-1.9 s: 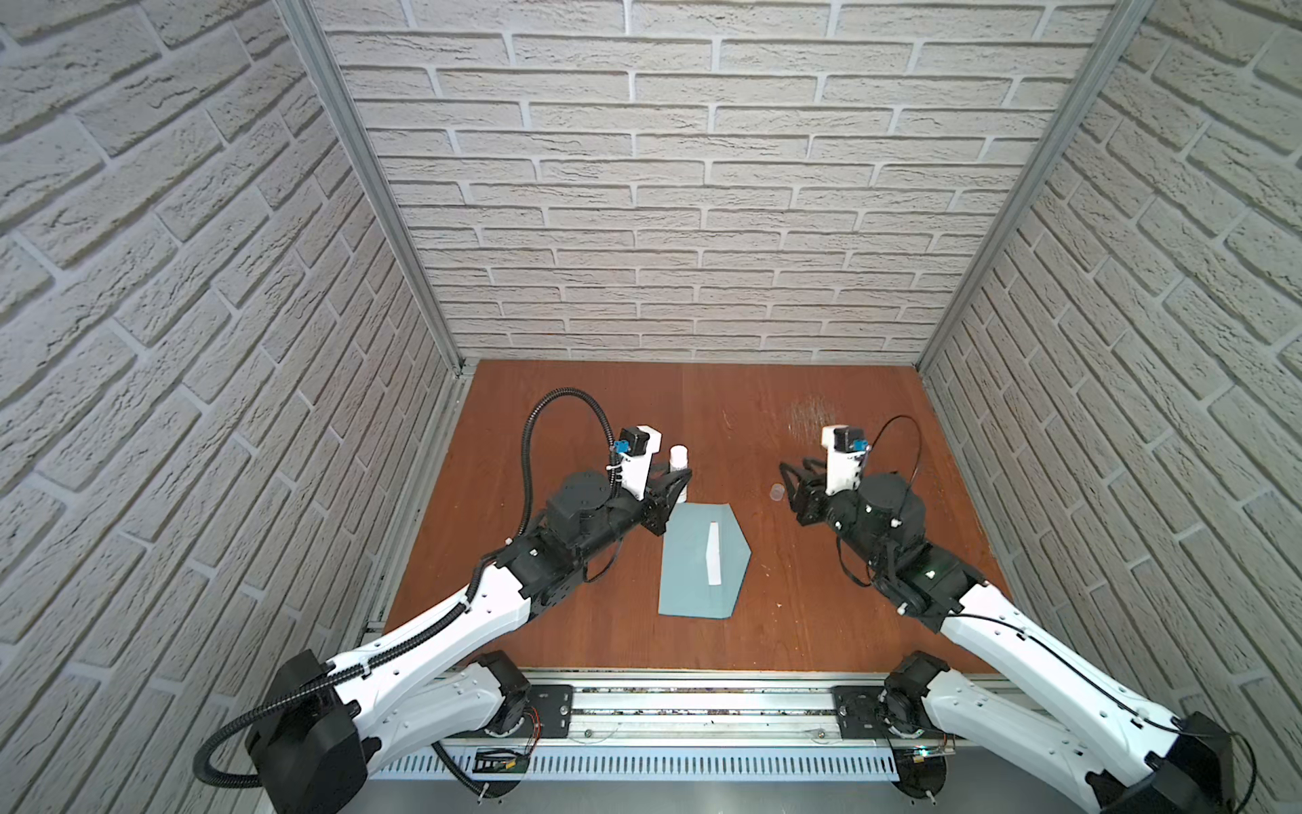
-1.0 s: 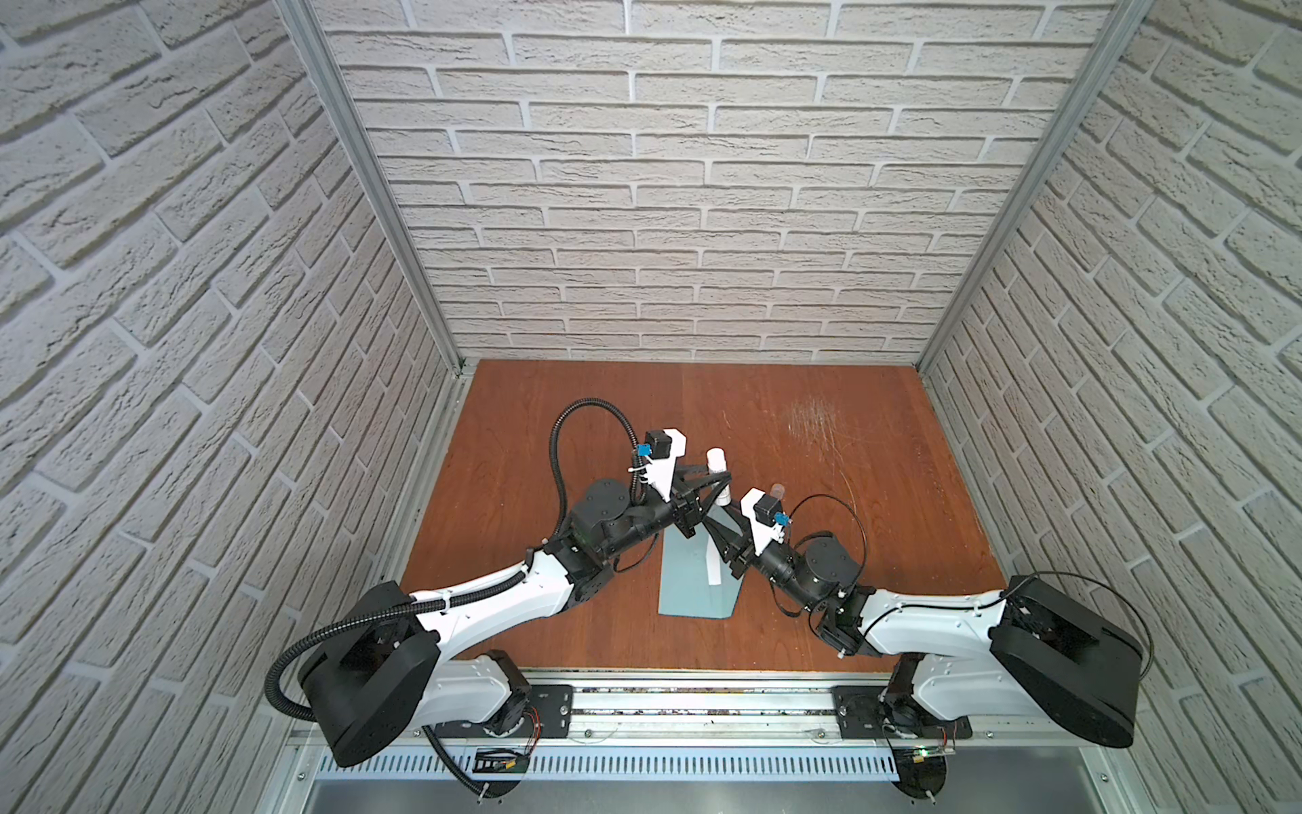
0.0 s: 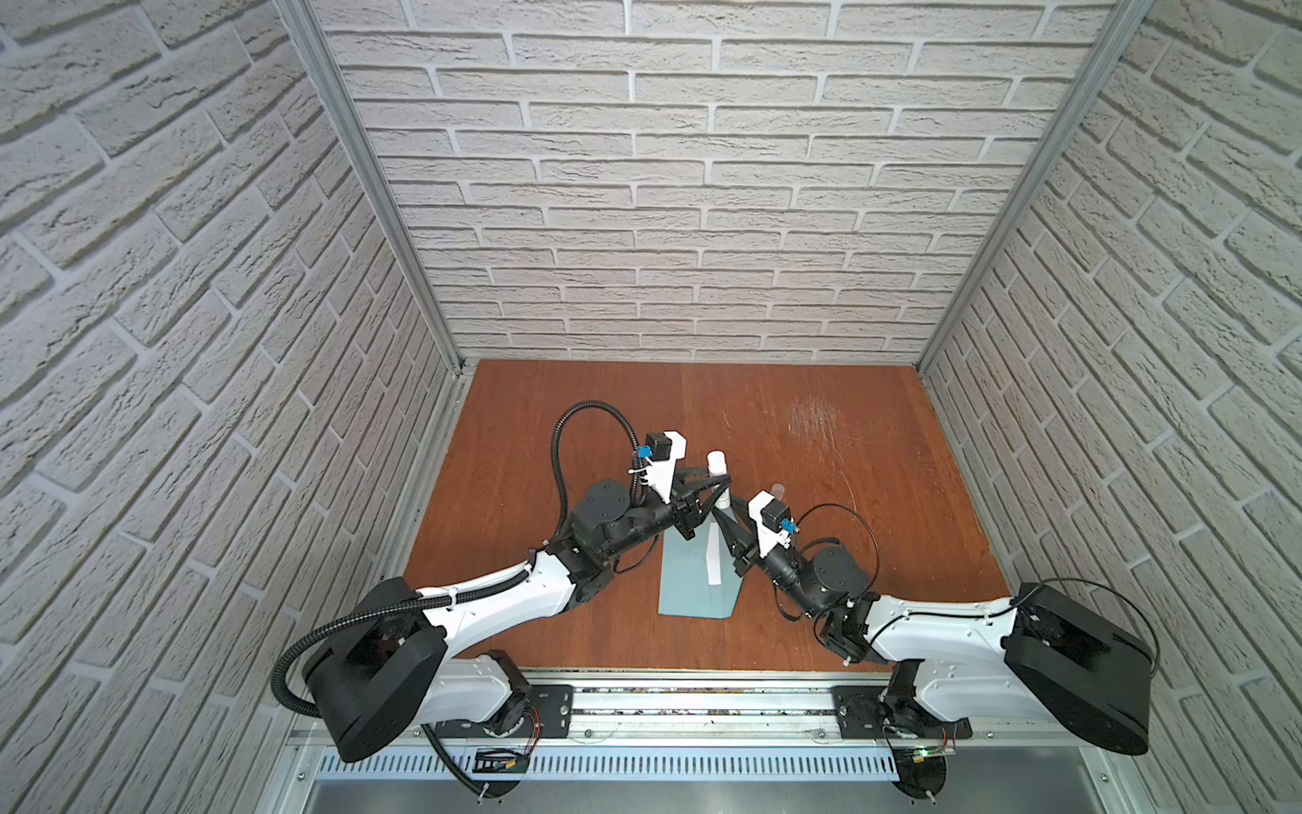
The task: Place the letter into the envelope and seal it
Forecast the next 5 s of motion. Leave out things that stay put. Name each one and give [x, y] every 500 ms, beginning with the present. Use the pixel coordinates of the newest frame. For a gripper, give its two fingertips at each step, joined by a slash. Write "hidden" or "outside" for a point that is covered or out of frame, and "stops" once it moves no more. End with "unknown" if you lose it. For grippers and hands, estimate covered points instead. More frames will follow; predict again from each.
left gripper: [722, 474]/[730, 480] [725, 475]/[733, 480] [727, 485]/[734, 492] [724, 501]/[731, 509] [706, 483]/[714, 489] [700, 470]/[709, 474] [704, 469]/[712, 473] [707, 468]/[715, 472] [711, 477]/[718, 482] [716, 492]/[721, 500] [716, 491]/[723, 497]
right gripper: [714, 509]/[728, 499] [716, 508]/[729, 498] [715, 518]/[733, 508] [718, 536]/[734, 518] [712, 522]/[732, 497] [694, 510]/[720, 488] [697, 505]/[718, 487] [701, 500]/[717, 487] [704, 508]/[719, 492] [707, 525]/[723, 503] [710, 523]/[727, 493]

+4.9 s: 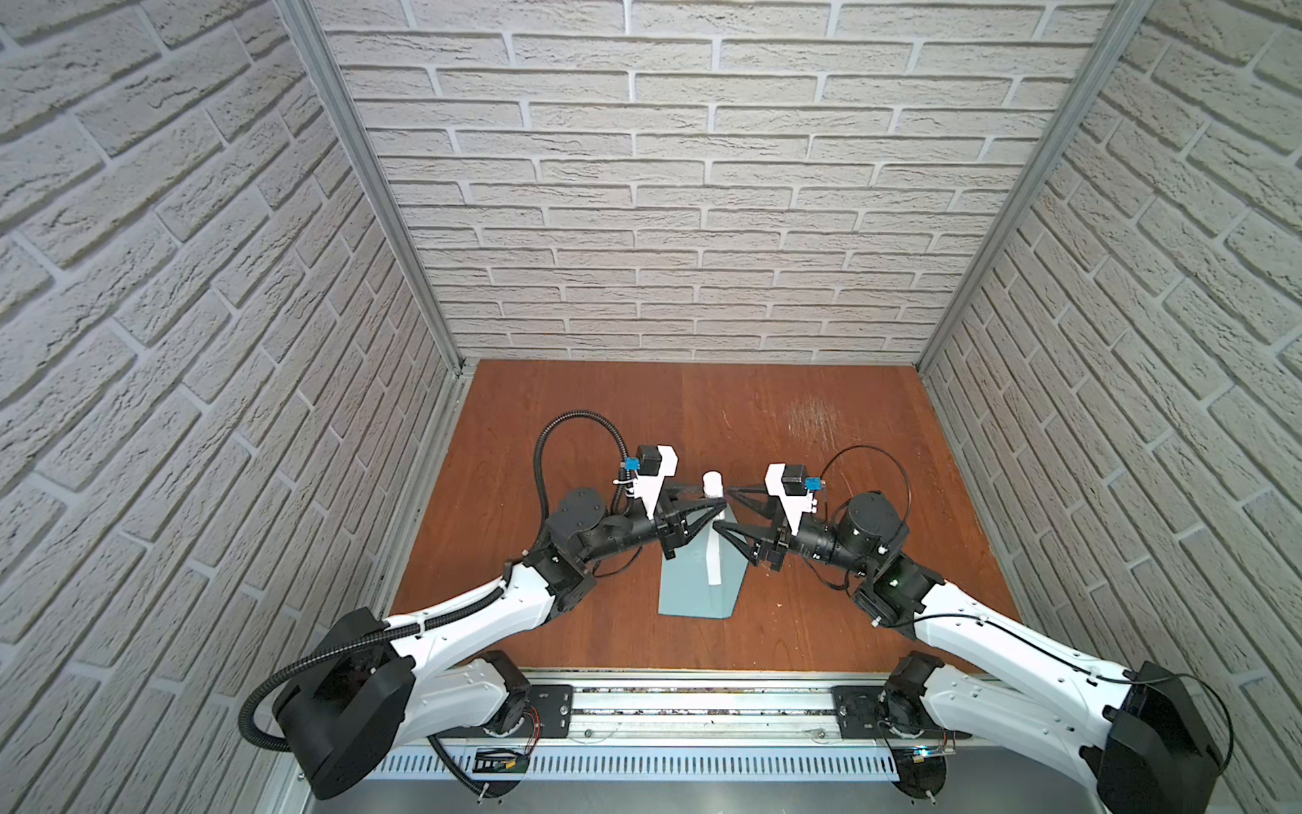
white glue stick: [714, 499] [696, 468] [698, 466] [699, 467] [701, 469] [706, 470] [704, 495] [704, 509] [686, 452] [698, 448] [702, 448]
left gripper: [720, 499]/[726, 505] [700, 462]/[708, 466] [702, 460]/[710, 464] [703, 461]/[711, 467] [705, 462]/[713, 468] [708, 464]/[716, 468] [710, 492]/[716, 499] [710, 507]/[716, 515] [688, 446]/[698, 450] [701, 442]/[711, 446] [706, 441]/[714, 445]
right gripper: [714, 523]/[728, 492] [696, 521]/[720, 497] [694, 507]/[718, 486] [696, 503]/[716, 483] [700, 500]/[715, 480] [706, 497]/[716, 480] [696, 521]/[714, 507] [698, 529]/[714, 501] [698, 495]/[728, 466] [703, 487]/[729, 468] [699, 486]/[718, 469]

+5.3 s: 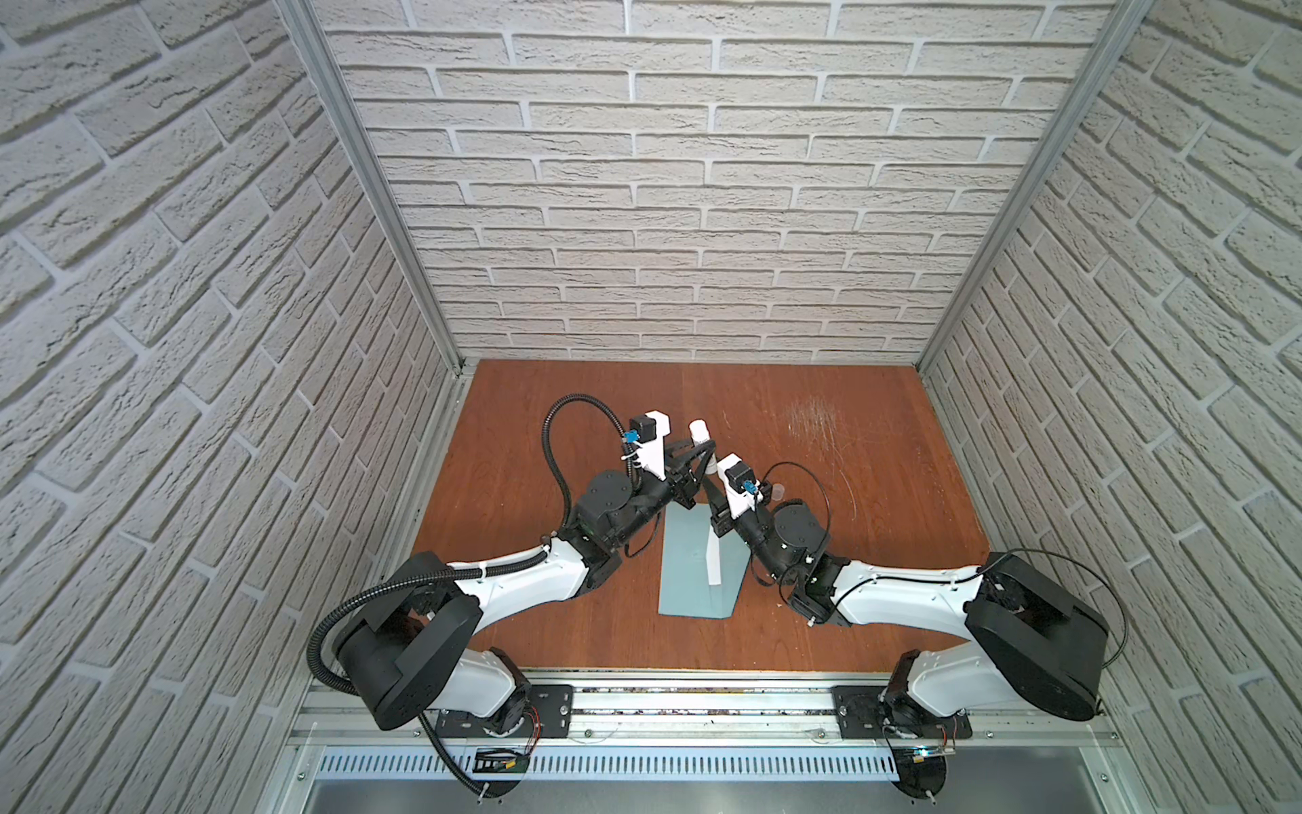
white glue stick: [704, 448] [708, 448] [712, 463] [709, 475] [699, 459] [705, 454] [708, 454] [709, 454] [719, 464] [725, 487] [714, 473]
left gripper: [706, 440]/[716, 444] [710, 441]/[719, 445] [715, 458]/[722, 463] [713, 470]/[720, 477] [703, 453]/[711, 457] [707, 448]/[715, 452] [710, 449]/[718, 454] [711, 450]/[719, 454] [725, 462]/[731, 466] [731, 487]/[736, 493] [718, 469]/[726, 474]
right gripper: [704, 478]/[716, 466] [706, 476]/[720, 466] [709, 491]/[724, 480] [708, 514]/[726, 494] [695, 511]/[718, 486] [702, 489]/[720, 472] [707, 485]/[720, 470] [708, 485]/[721, 471] [714, 492]/[732, 477] [708, 518]/[726, 494] [703, 510]/[724, 490]

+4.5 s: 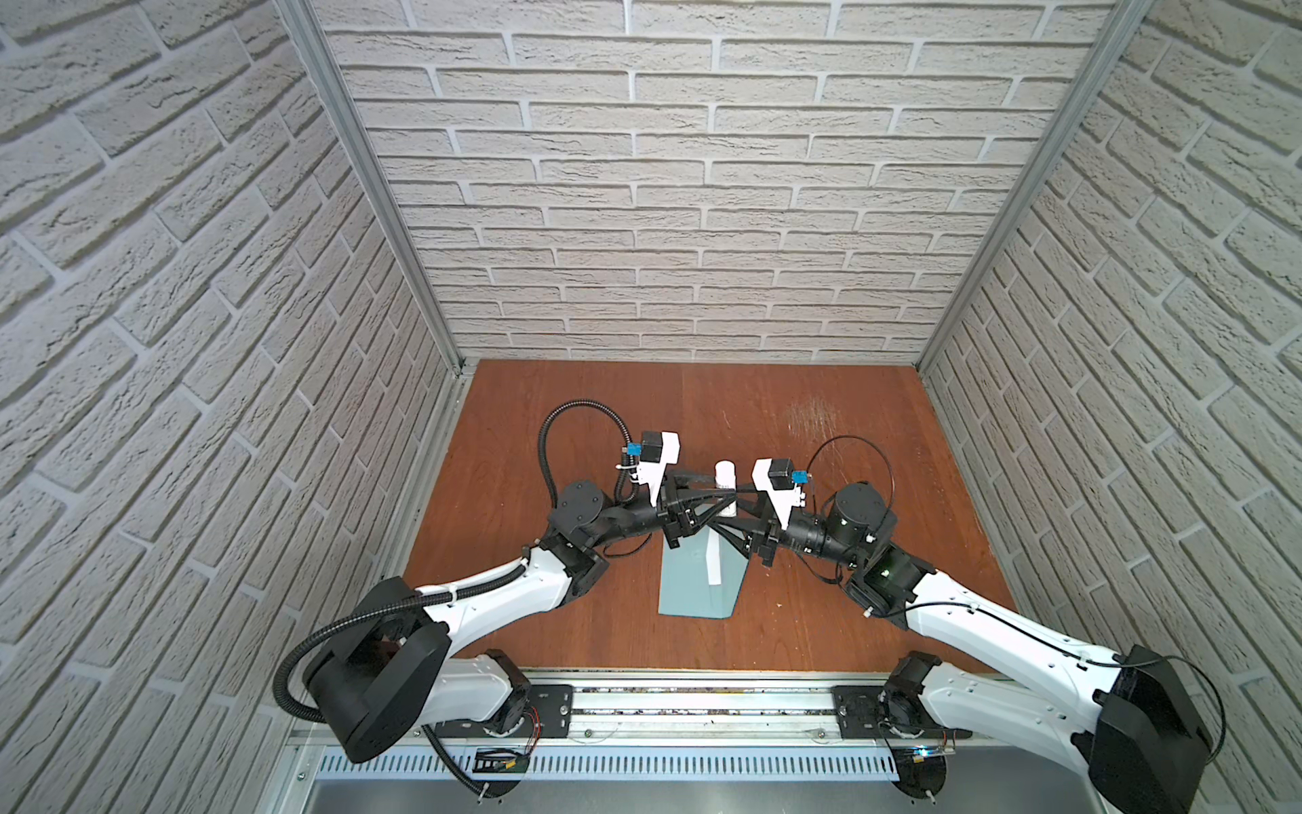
white glue stick: [726, 488] [715, 474] [706, 460] [706, 461] [706, 462] [706, 462] [706, 462] [705, 462] [705, 463] [704, 475] [706, 491]
left gripper: [732, 488]/[736, 495] [719, 470]/[726, 475] [708, 454]/[718, 458] [709, 455]/[718, 459] [710, 456]/[718, 460] [710, 456]/[718, 460] [710, 456]/[718, 460] [709, 456]/[717, 460] [709, 457]/[717, 461] [708, 470]/[715, 476] [711, 487]/[717, 495]
right gripper: [708, 519]/[726, 495] [703, 511]/[724, 490] [702, 503]/[722, 484] [703, 499]/[720, 480] [704, 496]/[718, 476] [704, 496]/[717, 475] [704, 495]/[716, 474] [703, 493]/[716, 474] [704, 492]/[717, 477] [700, 502]/[717, 487] [698, 523]/[716, 505]

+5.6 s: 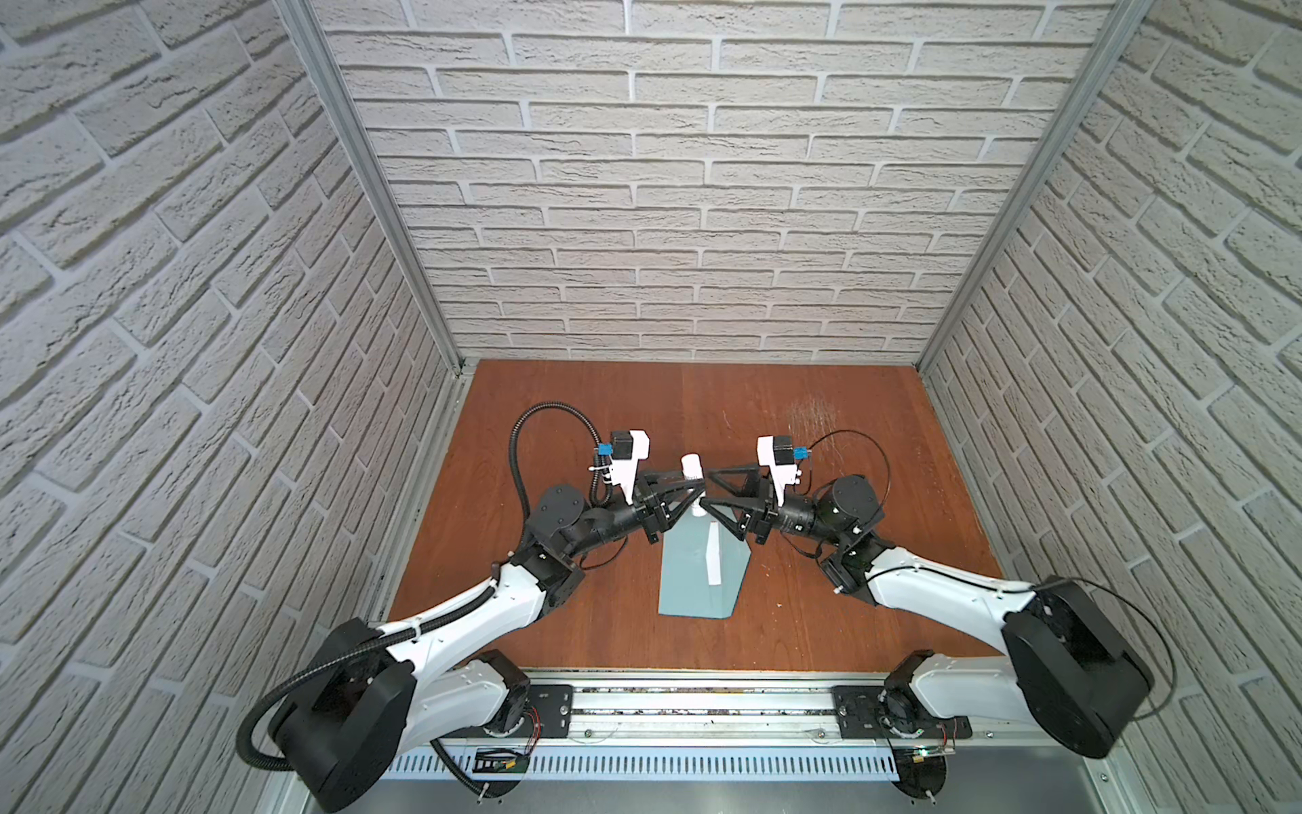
white glue stick: [696, 484] [694, 461] [692, 438] [699, 431] [702, 429] [703, 427] [709, 433] [715, 440] [722, 454] [728, 468] [726, 464]
left gripper: [700, 478]/[706, 486] [698, 455]/[705, 462] [696, 431]/[704, 438] [702, 425]/[709, 431] [704, 421]/[712, 427] [705, 420]/[713, 425] [712, 426]/[719, 432] [719, 432]/[725, 440] [726, 446]/[732, 454] [732, 458]/[738, 468] [730, 456]/[736, 464]
right gripper: [700, 501]/[712, 474] [691, 489]/[710, 466] [681, 478]/[708, 458] [693, 466]/[712, 453] [698, 459]/[714, 446] [700, 457]/[715, 443] [702, 472]/[722, 451] [704, 487]/[729, 458] [717, 495]/[745, 465] [724, 499]/[753, 470] [726, 492]/[743, 474]

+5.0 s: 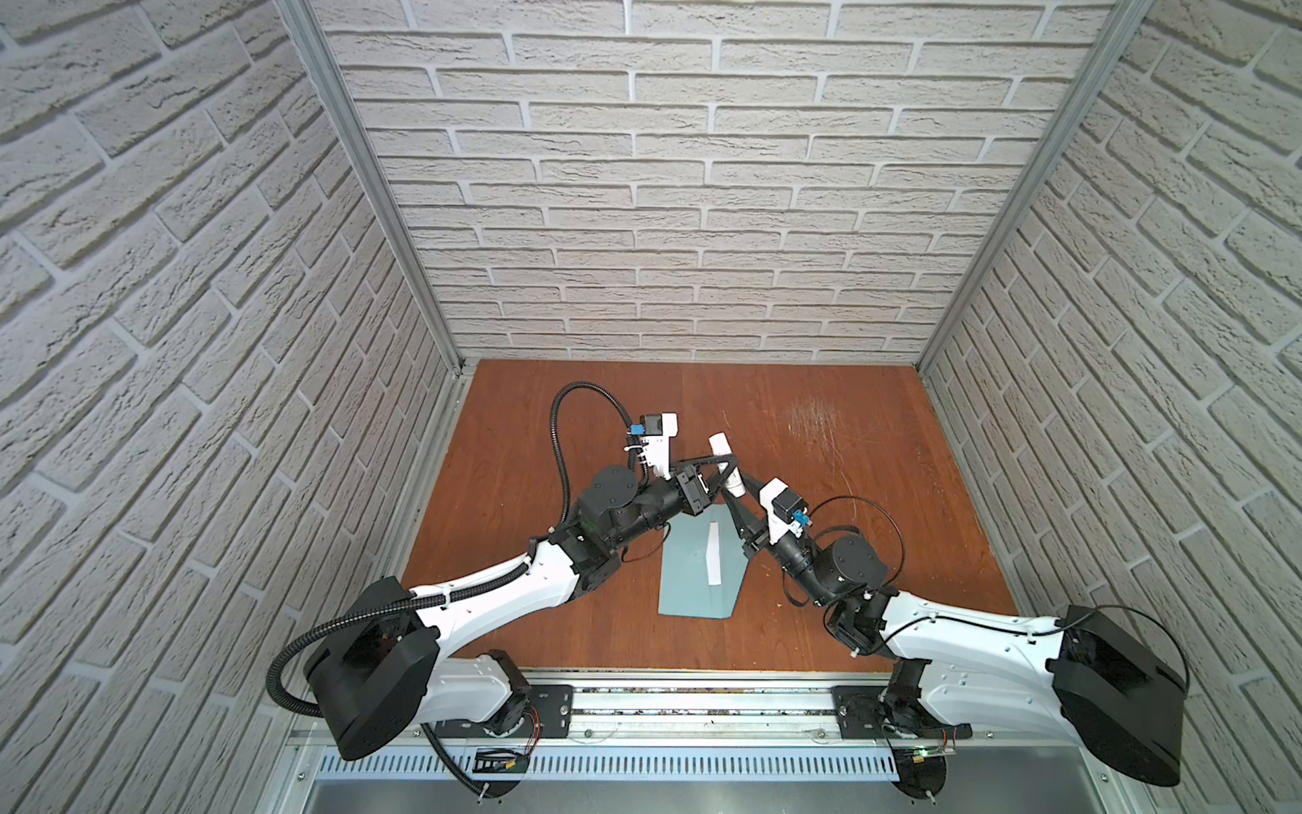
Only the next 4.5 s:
white glue stick: [726, 464] [726, 460] [730, 464] [742, 456] [767, 431] hidden hidden hidden hidden hidden
left gripper: [730, 456]/[736, 464] [728, 452]/[736, 460] [732, 456]/[739, 464] [719, 463]/[728, 470] [681, 476]/[698, 480] [650, 514]/[656, 531] [648, 538]/[651, 556] [667, 553]/[671, 564] [676, 559]/[680, 569] [677, 560]/[681, 570]
right gripper: [726, 492]/[743, 474] [728, 484]/[745, 470] [730, 484]/[746, 470] [738, 472]/[756, 460] [759, 442]/[781, 435] [741, 497]/[759, 495] [724, 526]/[742, 526] [707, 539]/[727, 537] stops

